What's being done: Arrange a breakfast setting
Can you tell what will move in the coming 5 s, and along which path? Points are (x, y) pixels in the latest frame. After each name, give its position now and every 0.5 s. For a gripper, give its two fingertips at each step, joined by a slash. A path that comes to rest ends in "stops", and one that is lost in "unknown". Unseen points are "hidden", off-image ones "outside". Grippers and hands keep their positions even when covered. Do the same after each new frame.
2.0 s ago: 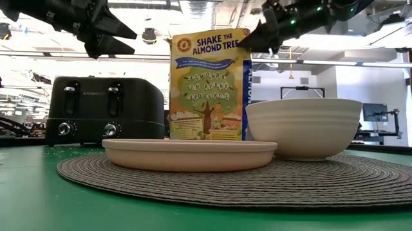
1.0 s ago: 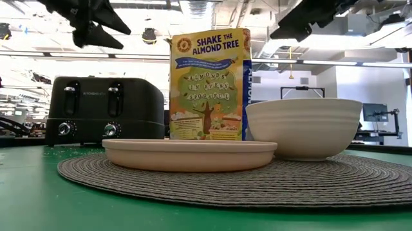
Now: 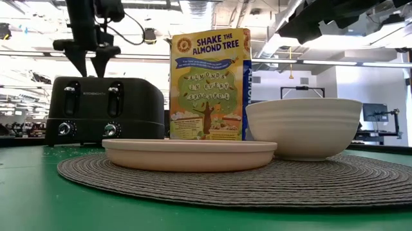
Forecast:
sliced bagel half: hidden hidden hidden hidden (117, 54) (144, 32) (167, 46) (179, 85) (183, 126) (180, 144) (180, 144)
robot's left gripper: (86, 76)/(101, 79) (89, 87)/(98, 90) (91, 91)/(96, 93) (97, 82)/(98, 82) (113, 46)/(114, 46) (141, 17)/(141, 16) (165, 39)/(165, 37) (184, 86)/(183, 85) (187, 118)/(187, 117) (187, 126)/(186, 120) (179, 92)/(173, 80)
robot's right gripper: (301, 17)/(281, 34) (301, 17)/(281, 34) (300, 14)/(280, 32) (300, 14)/(280, 32) (300, 14)/(280, 32) (301, 13)/(282, 33) (304, 13)/(285, 34) (305, 14)/(285, 35) (304, 14)/(285, 35) (304, 14)/(285, 36) (290, 19)/(280, 36)

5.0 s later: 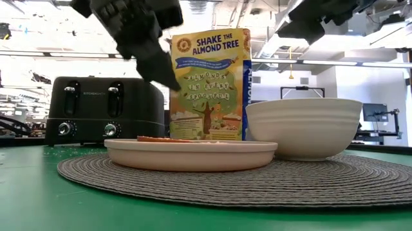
robot's left gripper: (179, 92)/(173, 80) (173, 86)/(166, 76) (182, 73)/(175, 61) (179, 73)/(171, 61) (179, 73)/(171, 61) (179, 73)/(171, 61) (179, 73)/(171, 61) (179, 73)/(171, 61) (177, 77)/(169, 65) stops
robot's right gripper: (290, 19)/(280, 36) (279, 66)/(286, 72) (282, 93)/(295, 97) (284, 114)/(300, 115) (281, 128)/(297, 129) (282, 136)/(298, 135) (280, 135)/(295, 133) (274, 127)/(288, 124) (284, 109)/(298, 105) (282, 103)/(296, 102) (277, 117)/(297, 113)

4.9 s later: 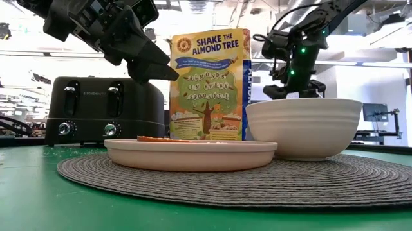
red apple: hidden hidden hidden hidden hidden (280, 86) (261, 69) (230, 71) (224, 110) (220, 126) (219, 127)
robot's left gripper: (177, 76)/(169, 63) (177, 77)/(169, 64) (177, 76)/(169, 63) (177, 75)/(169, 62) (177, 75)/(169, 62) (178, 75)/(170, 61) (179, 72)/(172, 58) (179, 72)/(171, 58) (171, 83)/(163, 71) stops
robot's right gripper: (277, 116)/(297, 112) (273, 125)/(291, 121) (272, 131)/(290, 126) (276, 130)/(289, 126) (277, 113)/(290, 109) (276, 80)/(288, 81) (261, 63)/(268, 67) (231, 64)/(237, 69) (221, 109)/(227, 107) (222, 124)/(227, 121) (219, 127)/(226, 123)

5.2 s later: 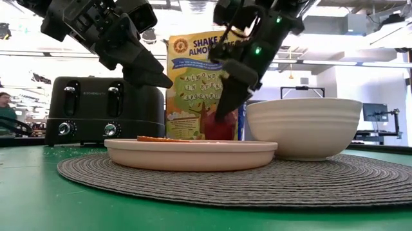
robot's left gripper: (171, 84)/(162, 72) (171, 85)/(162, 72) (167, 83)/(158, 68) (175, 65)/(165, 47) (176, 62)/(166, 43) (177, 59)/(167, 40) stops
robot's right gripper: (219, 116)/(226, 114) (263, 48)/(266, 65) outside outside stops

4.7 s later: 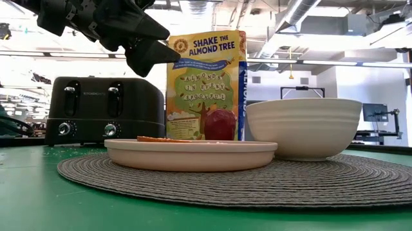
metal spoon: hidden hidden hidden (307, 33) (334, 79) (349, 102) (364, 126) (371, 145) (367, 154) (367, 155) (370, 155)
robot's left gripper: (178, 57)/(168, 38) (179, 56)/(169, 38) (183, 46)/(173, 27) (185, 41)/(176, 18) (187, 37)/(178, 15) stops
robot's right gripper: outside outside outside (363, 2)/(364, 4) (386, 57)/(387, 58) outside outside outside outside outside outside

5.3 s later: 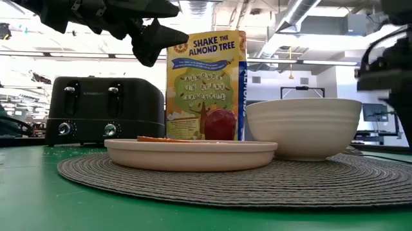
robot's left gripper: (187, 38)/(178, 15) (190, 35)/(183, 14) (174, 16)/(173, 16) (140, 16)/(140, 16) (124, 33)/(124, 33) (114, 46)/(114, 46) (107, 50)/(107, 50) (107, 58)/(107, 58) stops
robot's right gripper: outside (350, 72)/(358, 78) (316, 21)/(316, 21) (319, 19)/(319, 19) (313, 38)/(313, 39) (317, 61)/(317, 61) (328, 57)/(328, 58) (330, 61)/(329, 63) stops

